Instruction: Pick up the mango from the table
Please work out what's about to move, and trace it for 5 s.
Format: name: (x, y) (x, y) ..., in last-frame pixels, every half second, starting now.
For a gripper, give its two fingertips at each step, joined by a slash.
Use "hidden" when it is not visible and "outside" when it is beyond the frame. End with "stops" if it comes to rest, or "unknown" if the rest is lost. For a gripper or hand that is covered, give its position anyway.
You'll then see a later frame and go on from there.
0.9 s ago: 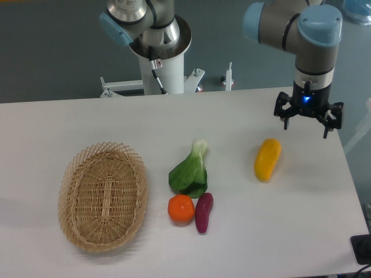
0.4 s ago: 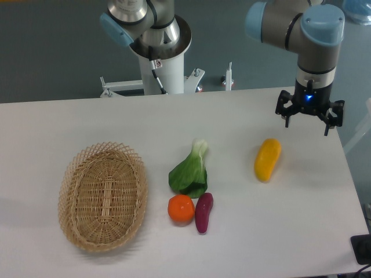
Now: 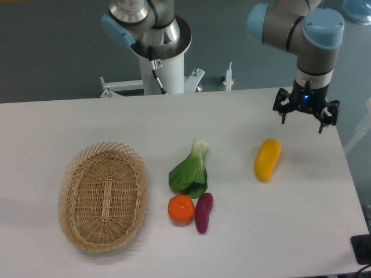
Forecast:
yellow mango: (267, 160) (267, 160) (267, 160) (267, 160) (267, 160) (267, 160) (270, 160) (272, 168) (264, 172) (256, 174) (254, 174)
gripper: (320, 130)/(286, 122) (304, 137)/(273, 127) (294, 146)/(264, 135) (288, 151)/(259, 141) (284, 155)/(256, 144) (278, 155)/(257, 147) (279, 155)/(264, 149) (286, 161)/(270, 157) (273, 167)/(255, 164) (265, 167)/(245, 164) (264, 167)/(244, 164)

